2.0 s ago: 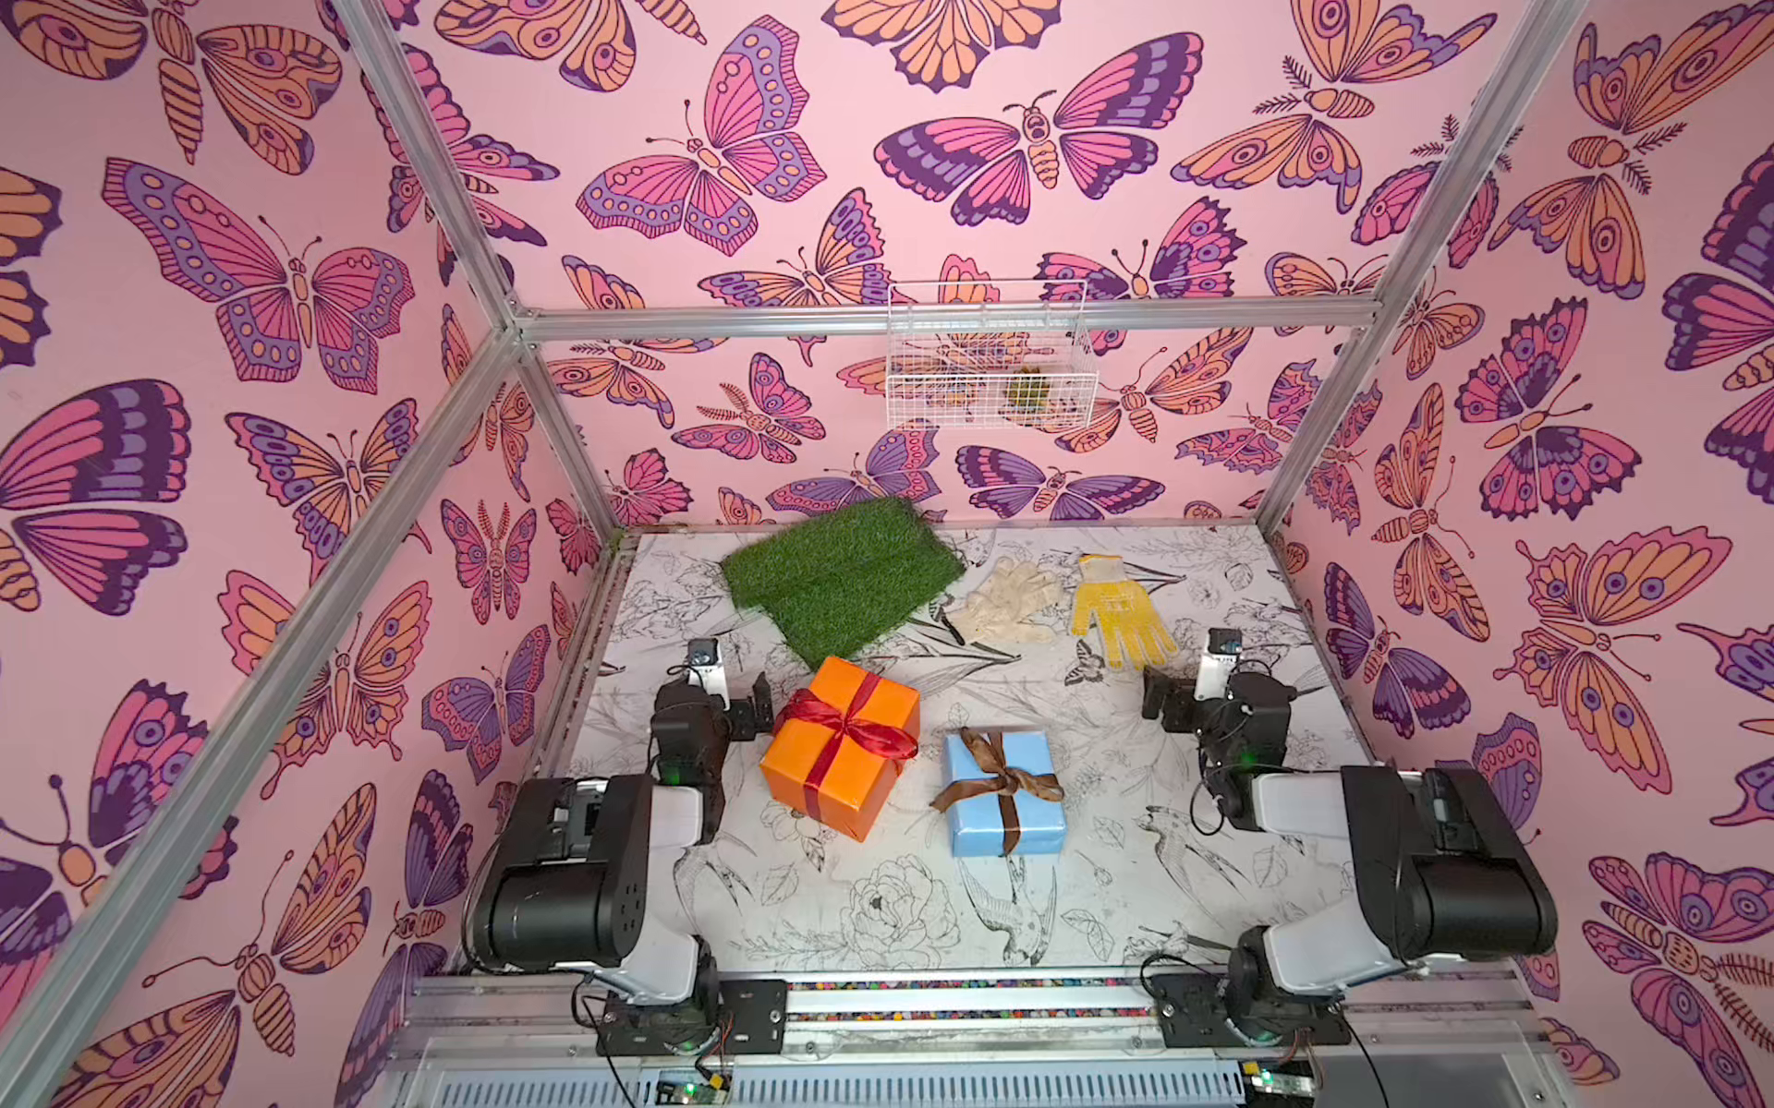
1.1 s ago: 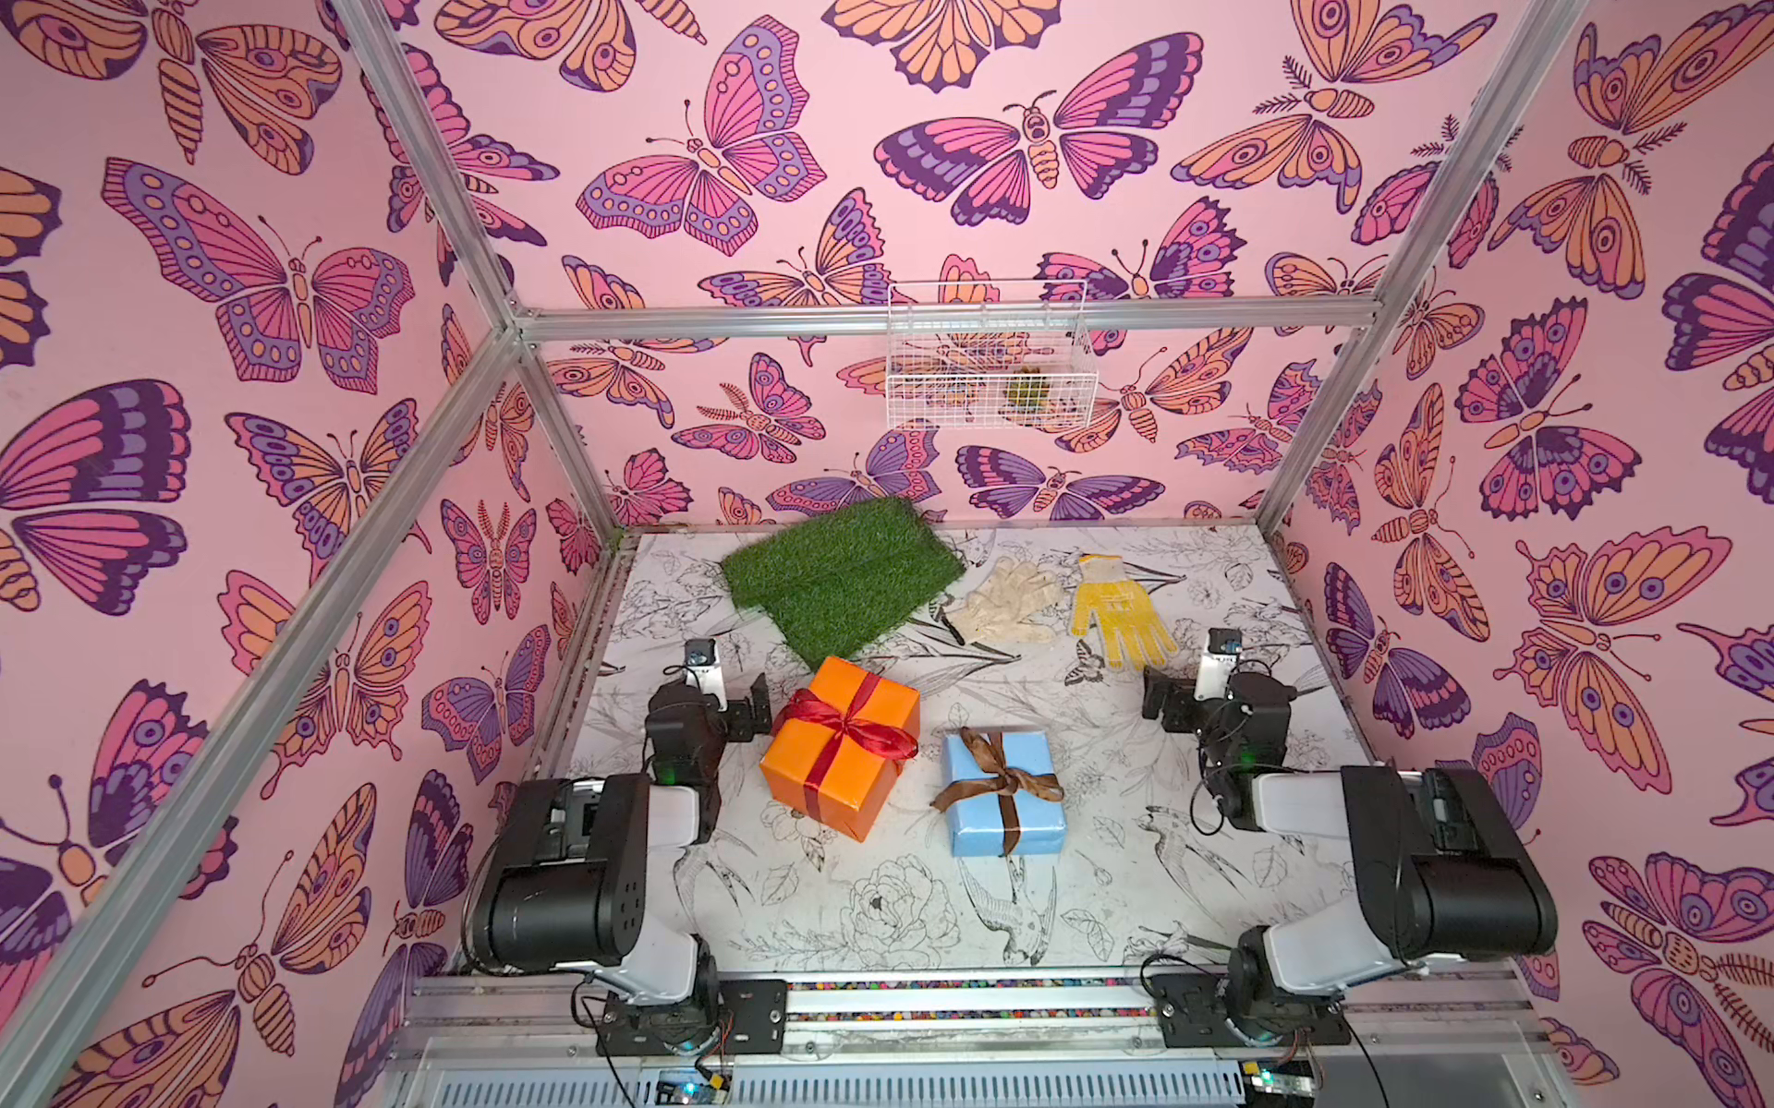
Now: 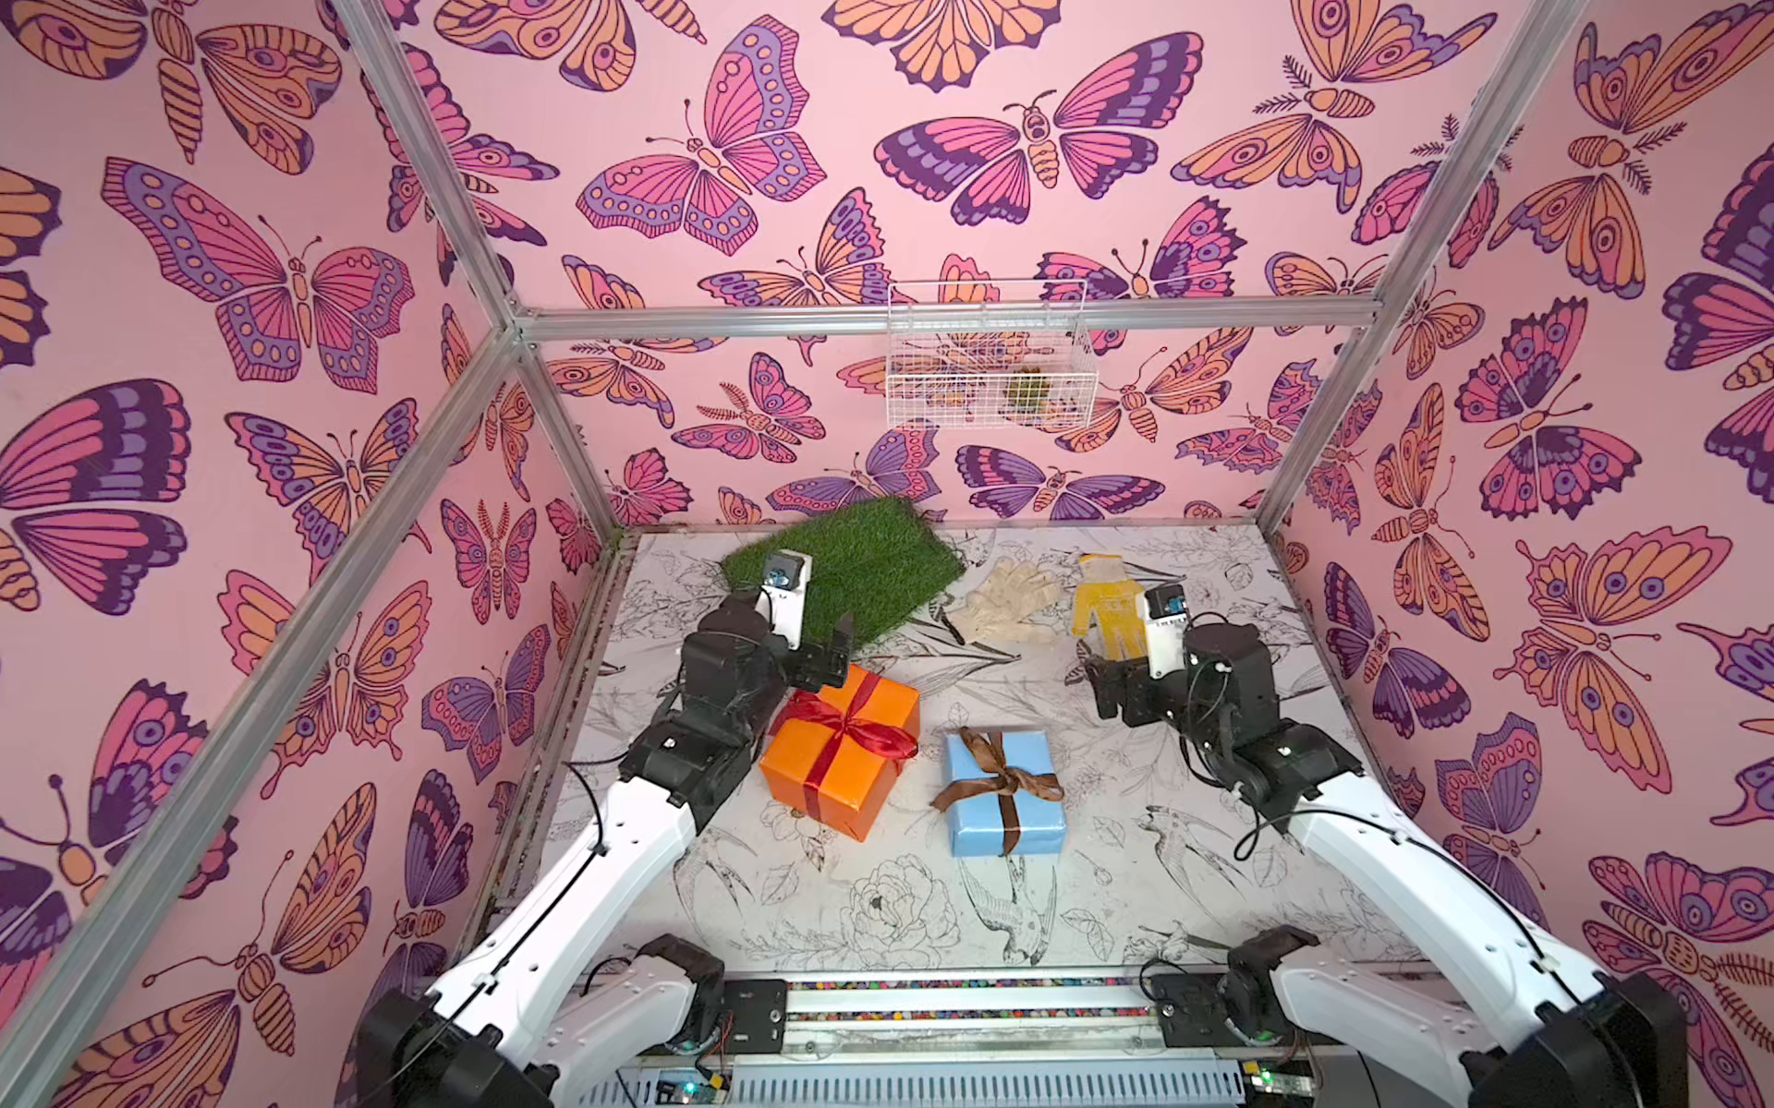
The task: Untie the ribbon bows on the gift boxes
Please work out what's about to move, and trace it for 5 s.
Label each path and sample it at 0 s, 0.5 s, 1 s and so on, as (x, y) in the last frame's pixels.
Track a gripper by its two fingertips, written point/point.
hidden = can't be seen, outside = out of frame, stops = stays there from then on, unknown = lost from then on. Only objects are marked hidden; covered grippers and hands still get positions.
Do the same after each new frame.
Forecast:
left gripper: (845, 618)/(843, 648) (948, 690)/(931, 717) (979, 756)/(956, 778) (1006, 760)/(983, 783) (1005, 733)/(991, 760) (998, 755)/(981, 777) (988, 773)/(969, 796) (984, 773)/(965, 798) stops
right gripper: (1081, 643)/(1092, 676) (1070, 748)/(1089, 776) (1053, 834)/(1073, 856) (1044, 836)/(1063, 858) (1039, 833)/(1059, 856) (1040, 827)/(1059, 851) (1044, 801)/(1061, 825) (1046, 771)/(1062, 796) (1011, 788)/(1036, 813) (997, 795)/(1019, 819) (994, 795)/(1015, 816)

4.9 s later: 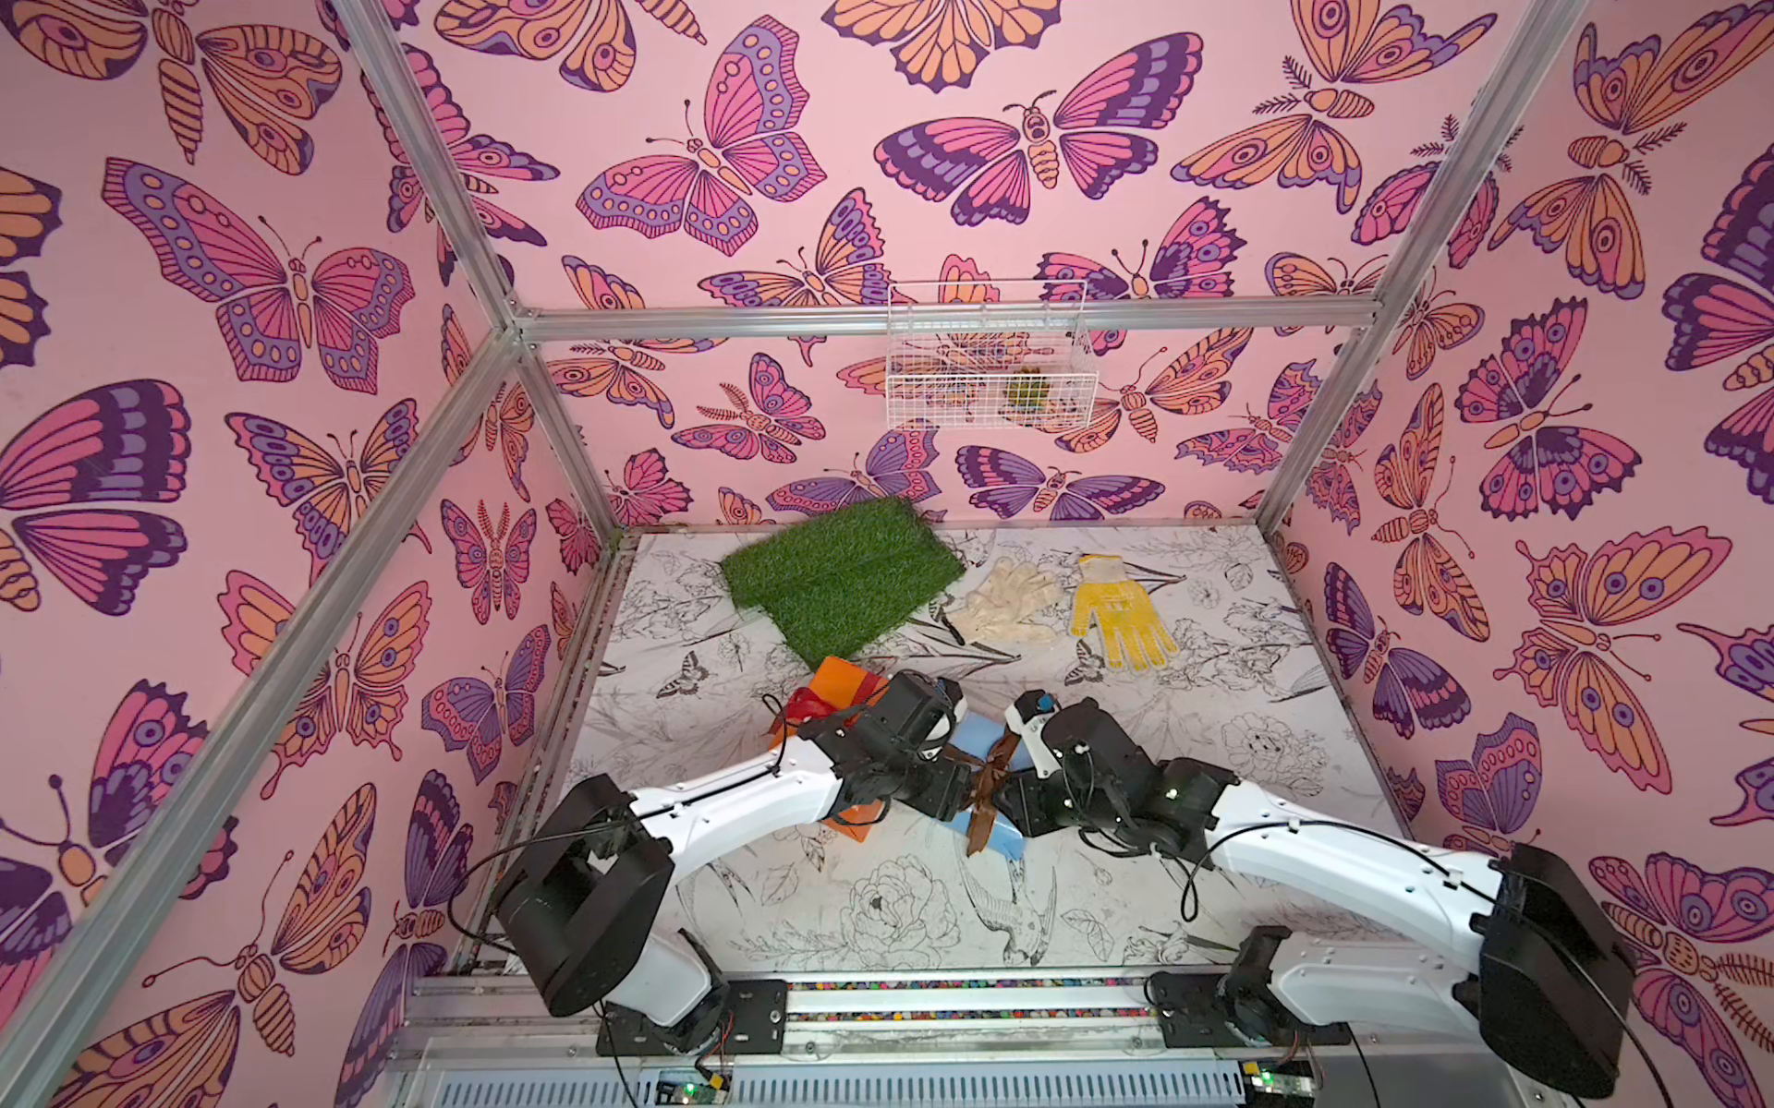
brown ribbon: (990, 778) (990, 780) (990, 781) (995, 779) (1004, 777) (1014, 774) (1017, 772) (1017, 767) (1022, 760) (1032, 747) (1036, 741)
right gripper: (992, 795)/(1015, 817) (998, 796)/(1015, 814) (1004, 797)/(1015, 810) (1023, 782)/(1031, 793) (1051, 756)/(1057, 766) (1078, 731)/(1084, 739) (1089, 720)/(1095, 728) (1089, 716)/(1095, 724) (1099, 704)/(1104, 713) (1126, 670)/(1131, 678) (1142, 651)/(1148, 661)

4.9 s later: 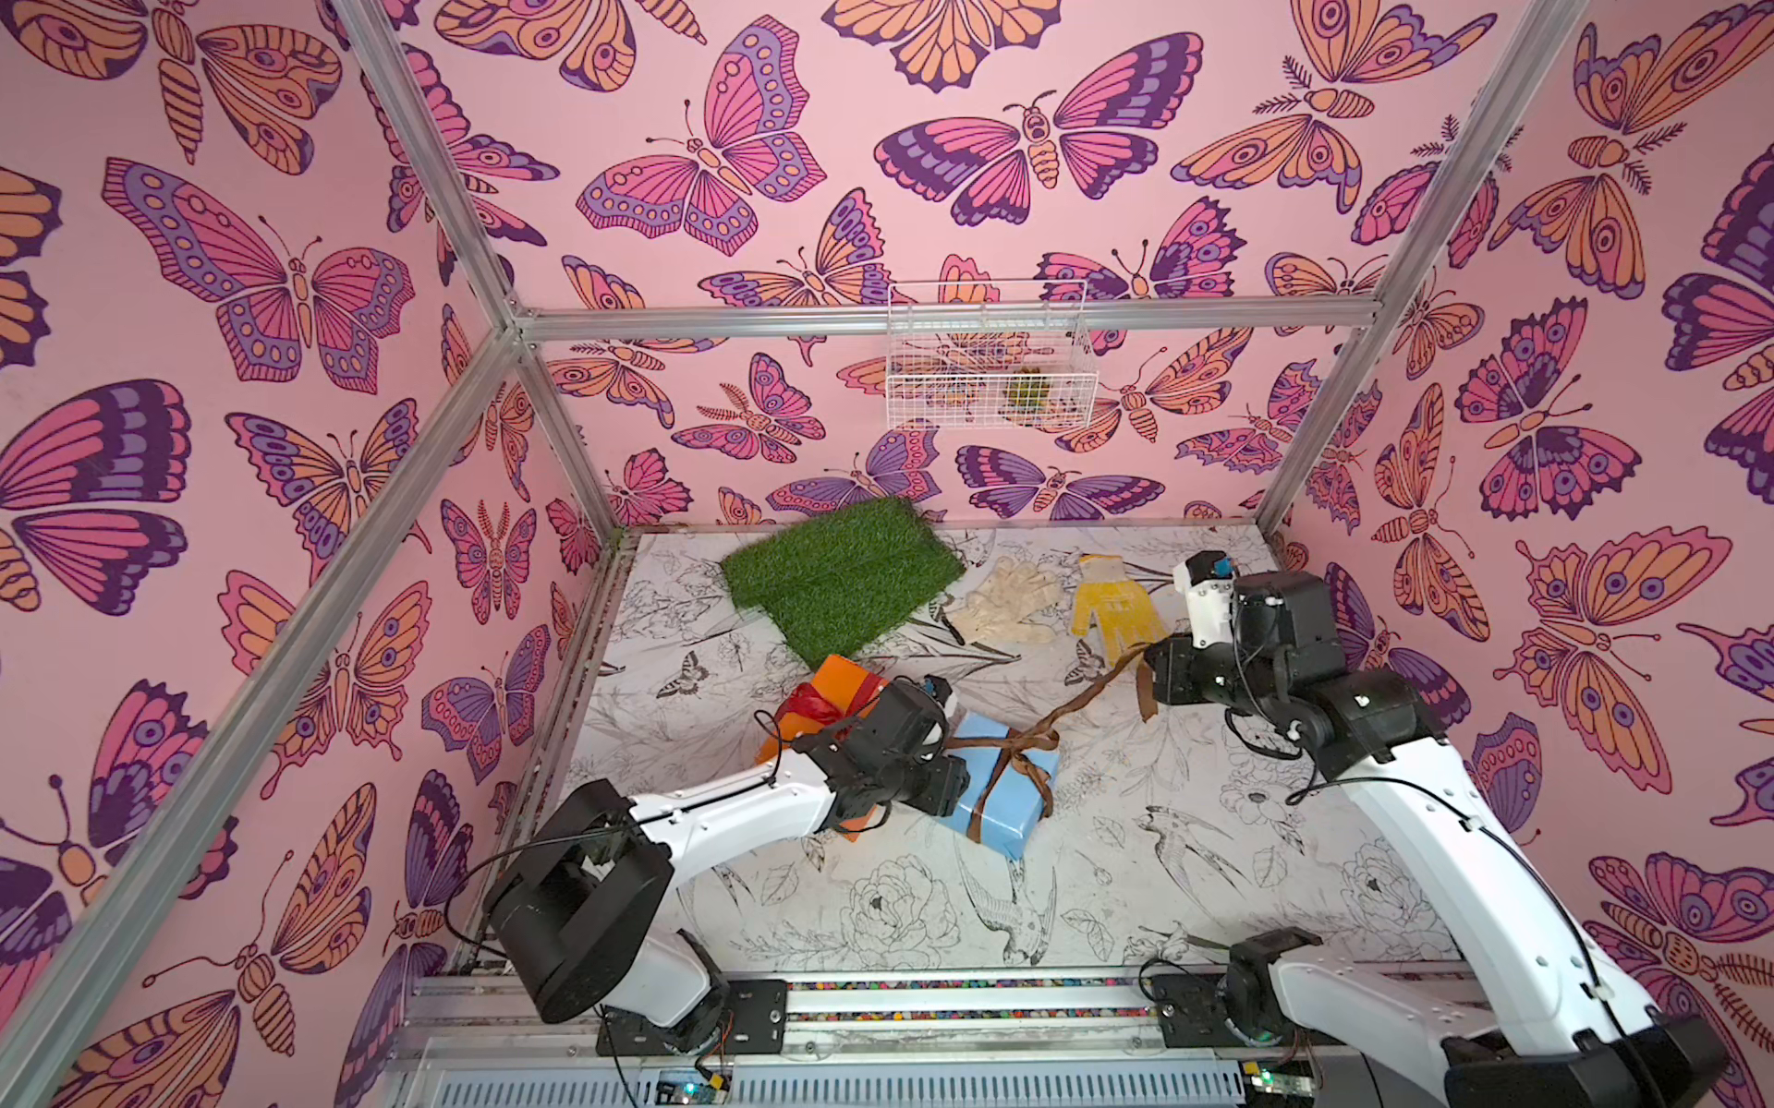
left gripper: (967, 776)/(948, 801) (967, 776)/(948, 801) (971, 768)/(952, 795) (986, 745)/(968, 773) (997, 742)/(980, 765) (1003, 742)/(988, 757) (997, 733)/(985, 746) (990, 722)/(979, 735) (978, 732)/(967, 745) (969, 736)/(960, 747) (958, 734)/(950, 745)
right gripper: (1145, 648)/(1150, 656) (1122, 669)/(1134, 689) (1092, 699)/(1108, 725) (1045, 741)/(1066, 765) (1029, 751)/(1049, 770) (1031, 751)/(1045, 768) (1036, 754)/(1048, 769) (1039, 758)/(1051, 772) (1040, 762)/(1051, 776) (1049, 766)/(1058, 778) (1053, 767)/(1062, 778)

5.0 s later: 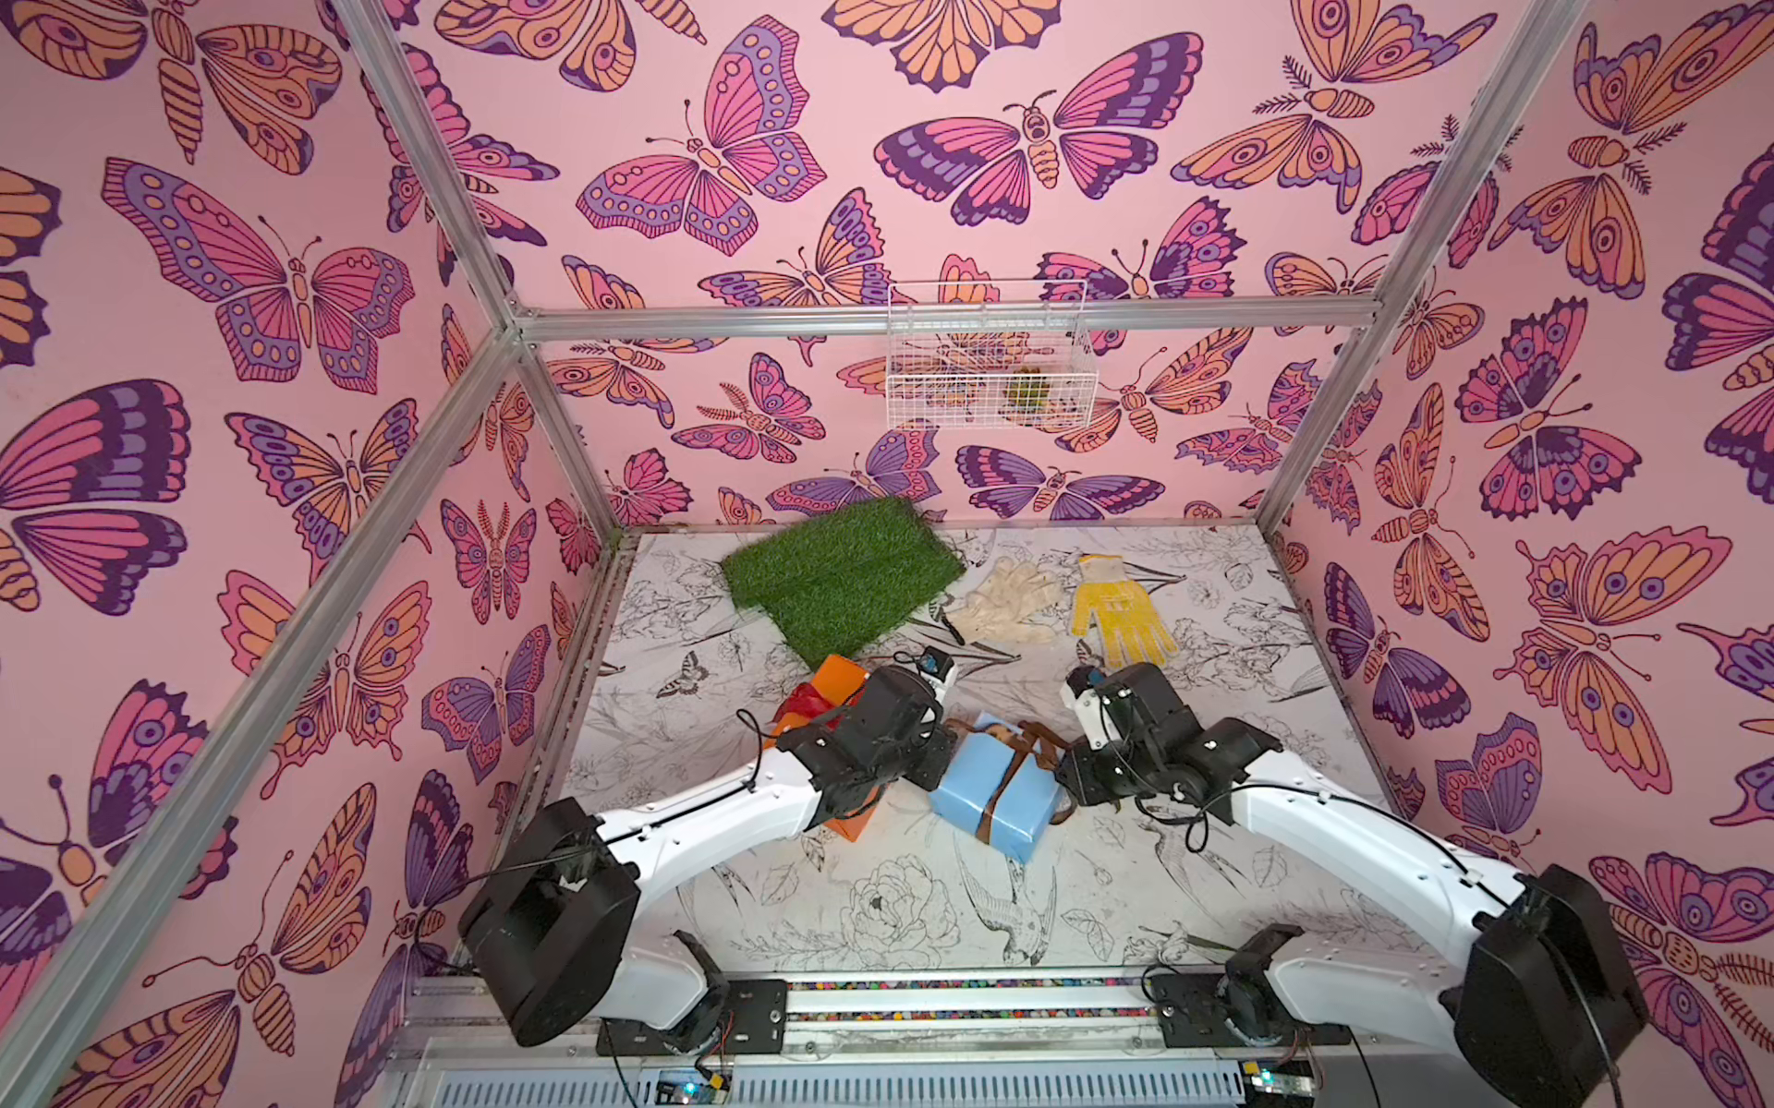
light blue gift box: (998, 789) (998, 789) (998, 789) (998, 789) (998, 789) (1002, 787) (1018, 777) (1034, 767) stops
brown ribbon: (1026, 762) (1024, 760) (1023, 759) (1026, 761) (1028, 762) (1033, 760) (1050, 756) (1067, 751) stops
left gripper: (959, 734)/(951, 745) (947, 730)/(941, 741) (942, 729)/(937, 740) (942, 729)/(937, 740) (942, 729)/(937, 740) (942, 729)/(936, 740) (939, 730)/(934, 741) (937, 731)/(931, 742) (960, 740)/(952, 760) (984, 748)/(973, 778) (998, 756)/(985, 786)
right gripper: (1053, 767)/(1062, 778) (1053, 765)/(1062, 778) (1052, 763)/(1062, 778) (1046, 753)/(1058, 772) (1042, 746)/(1054, 764) (1056, 744)/(1065, 758) (1099, 742)/(1108, 754) (1142, 740)/(1150, 751) (1089, 733)/(1102, 749) (1037, 726)/(1053, 748) (1031, 728)/(1047, 752)

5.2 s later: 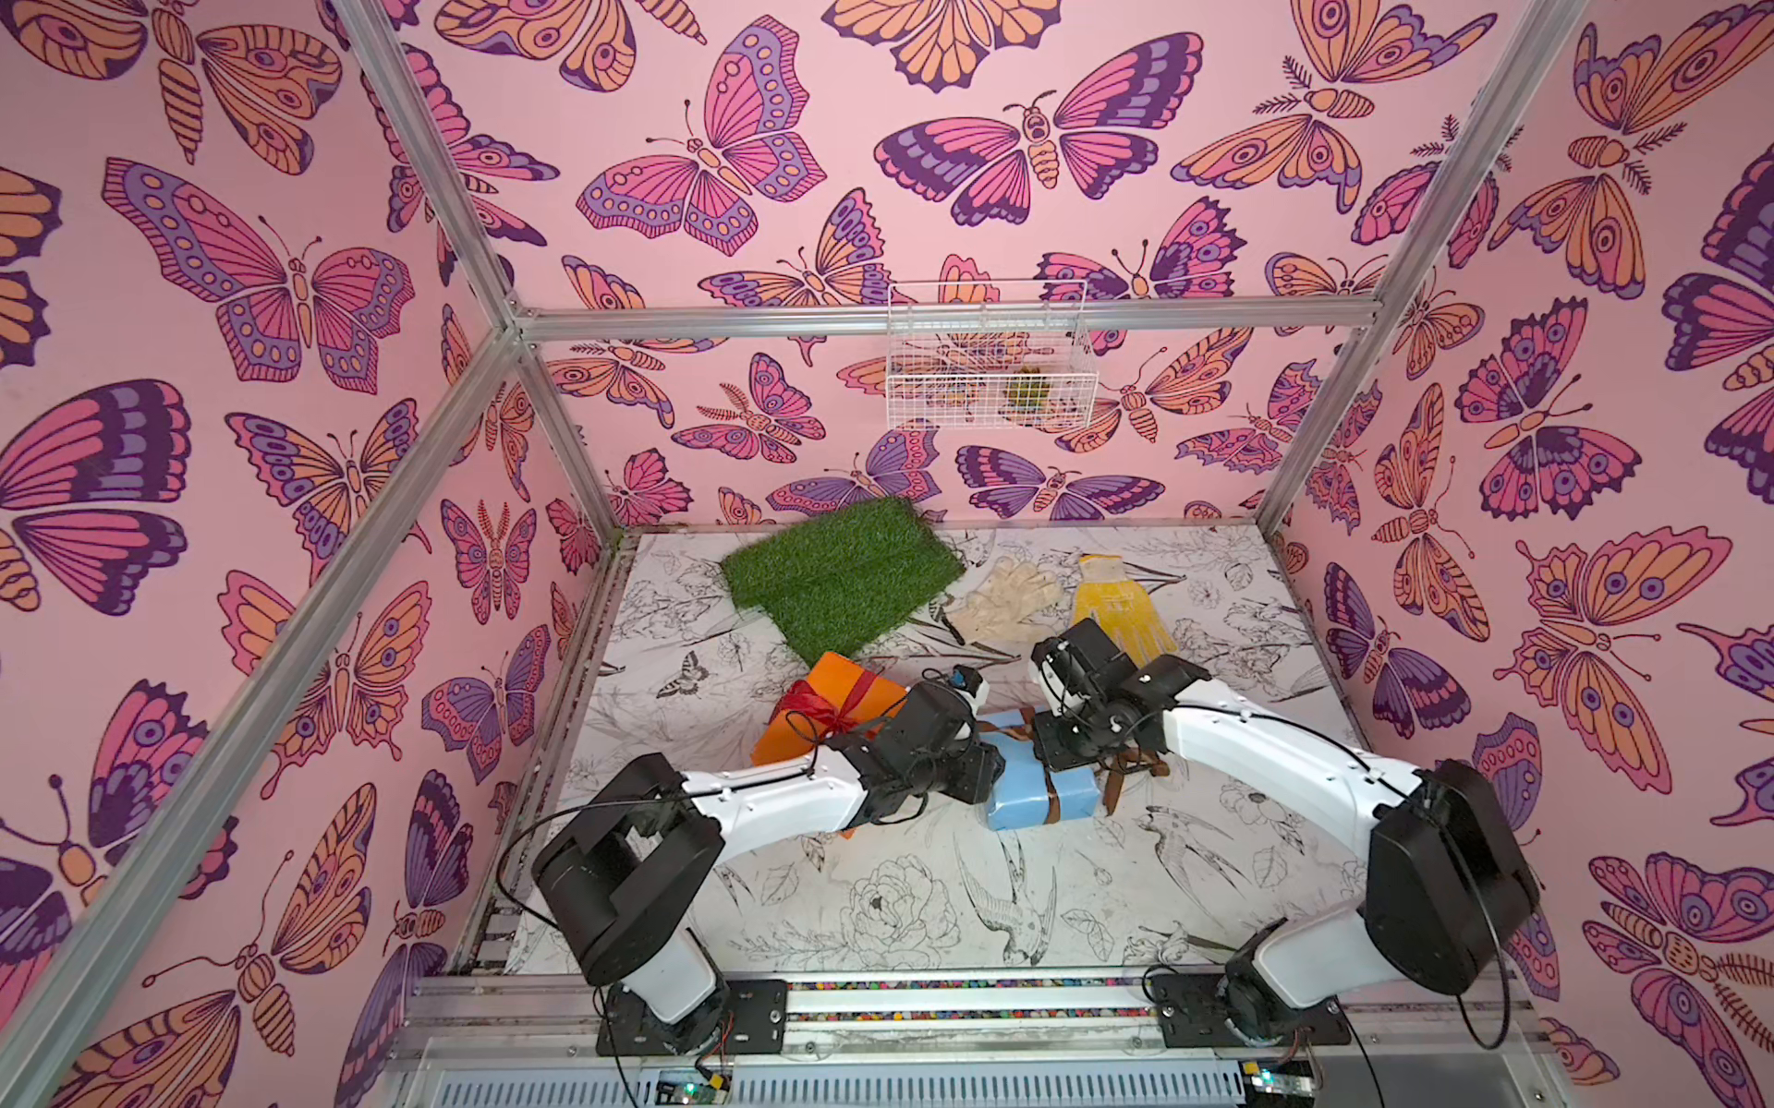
brown ribbon: (1075, 759) (1075, 761) (1080, 758) (1084, 756) (1084, 759) (1084, 762) (1084, 762) (1084, 758) (1083, 750) (1083, 727) (1085, 692)
right gripper: (1028, 729)/(1045, 753) (1024, 729)/(1037, 748) (1019, 712)/(1031, 727) (1020, 690)/(1034, 712) (1017, 717)/(1034, 742) (1012, 726)/(1028, 751) (1014, 728)/(1026, 747) (1016, 719)/(1026, 733) (1021, 693)/(1029, 704) (1051, 649)/(1059, 659) (1098, 587)/(1106, 596)

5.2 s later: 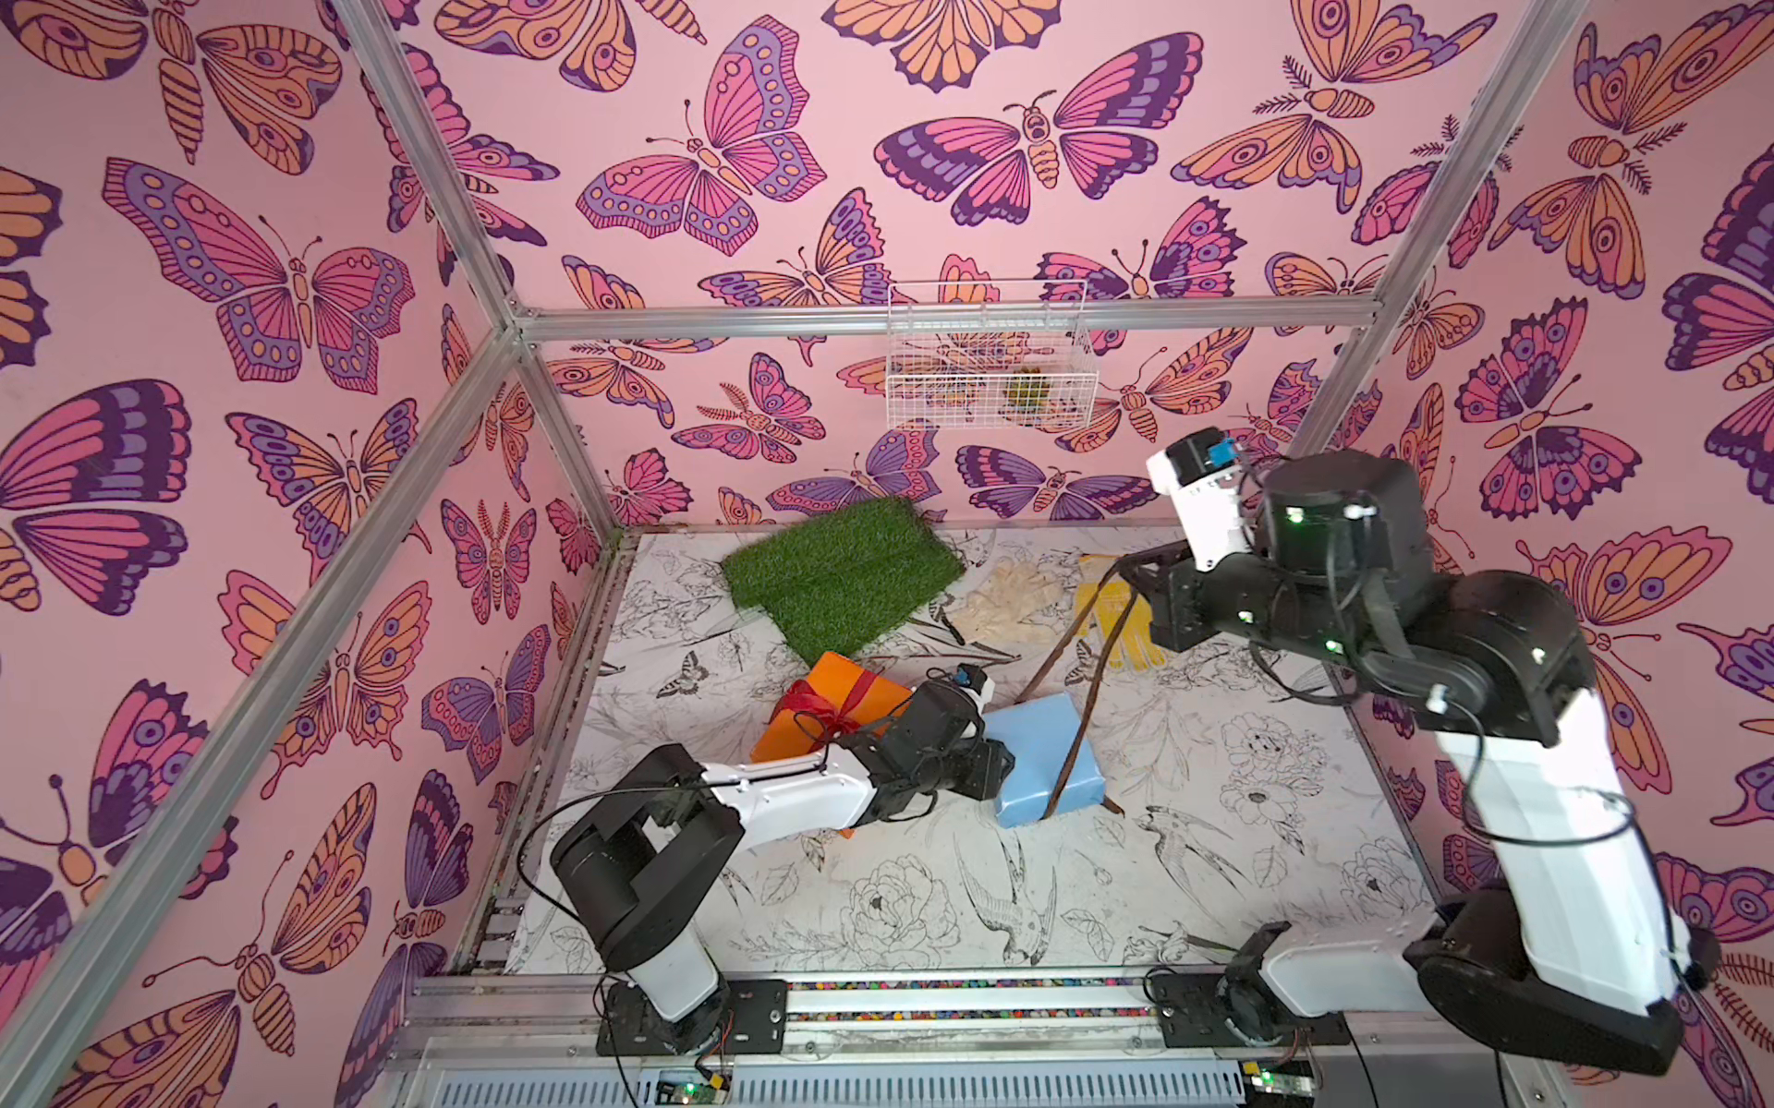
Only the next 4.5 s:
light blue gift box: (1045, 759) (1069, 776) (1088, 791) (1087, 800) stops
brown ribbon: (1087, 679) (1161, 678) (1182, 678) (1218, 639) (1307, 595) (1405, 562) (1519, 681) (1350, 737) (1272, 774) (1259, 797)
left gripper: (1012, 753)/(998, 784) (1014, 755)/(1000, 786) (1029, 756)/(1011, 788) (1046, 758)/(1021, 789) (1047, 763)/(1020, 794) (1042, 770)/(1015, 801) (1039, 773)/(1015, 803) (1039, 780)/(1015, 808) stops
right gripper: (1117, 562)/(1125, 571) (1279, 526)/(1287, 536) (1315, 504)/(1323, 514) (1372, 449)/(1382, 450) (1519, 376)/(1536, 371) (1680, 310)/(1707, 302) outside (1414, 485)/(1433, 482) (1345, 567)/(1358, 571) (1283, 618)/(1305, 630)

